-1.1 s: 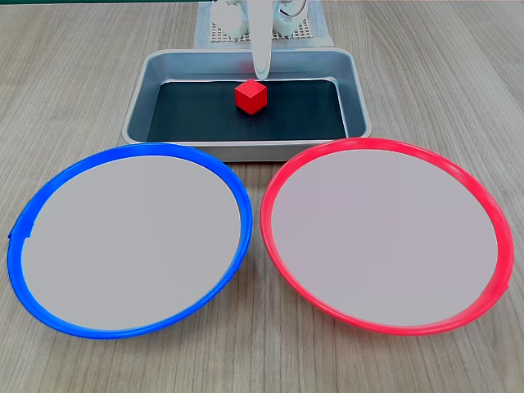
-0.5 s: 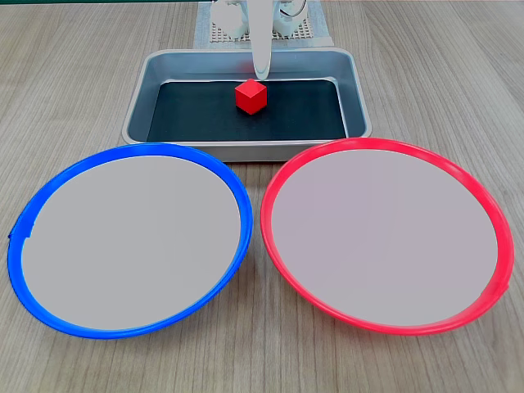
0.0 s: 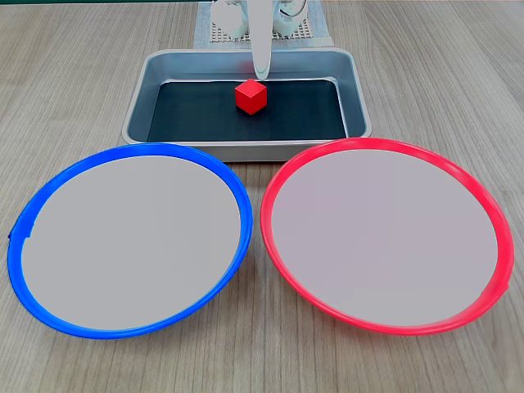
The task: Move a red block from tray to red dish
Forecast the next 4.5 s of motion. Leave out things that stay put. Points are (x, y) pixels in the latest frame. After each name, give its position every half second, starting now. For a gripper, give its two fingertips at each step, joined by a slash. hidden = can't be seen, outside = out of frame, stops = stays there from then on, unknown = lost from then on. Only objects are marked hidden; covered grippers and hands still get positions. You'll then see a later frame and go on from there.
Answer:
red cube block: (251, 97) (251, 97) (251, 97) (259, 93) (308, 102) (383, 216) (403, 265) stops
white robot gripper: (261, 79)/(261, 73) outside (241, 77)/(278, 91) (248, 86)/(280, 100) (295, 93)/(326, 109) (358, 188)/(395, 212) (331, 173)/(354, 192) (288, 115)/(296, 118) (260, 80)/(260, 74) (257, 79)/(257, 73)

